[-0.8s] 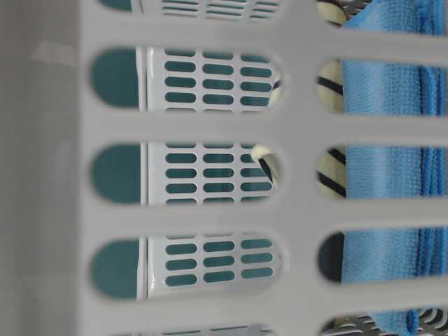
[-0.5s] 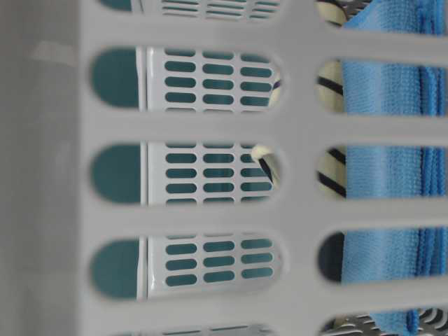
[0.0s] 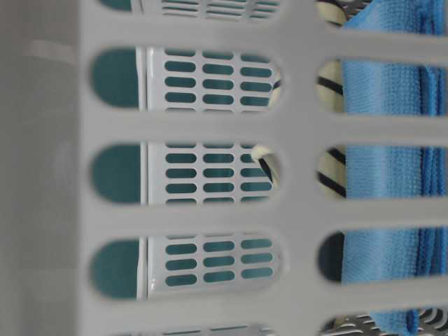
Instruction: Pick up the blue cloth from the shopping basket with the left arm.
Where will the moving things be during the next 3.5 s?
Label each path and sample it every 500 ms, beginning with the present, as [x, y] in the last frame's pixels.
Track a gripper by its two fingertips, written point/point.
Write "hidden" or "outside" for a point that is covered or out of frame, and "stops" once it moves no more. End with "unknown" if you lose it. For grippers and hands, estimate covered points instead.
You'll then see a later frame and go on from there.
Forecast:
blue cloth: [395, 164] [395, 164] [395, 164] [396, 163] [393, 170] [250, 174] hidden hidden
robot gripper: outside [139, 254]/[134, 231] [277, 202]/[256, 187] [400, 159]/[370, 151] [409, 168]/[395, 161] [253, 170]/[246, 167] outside outside

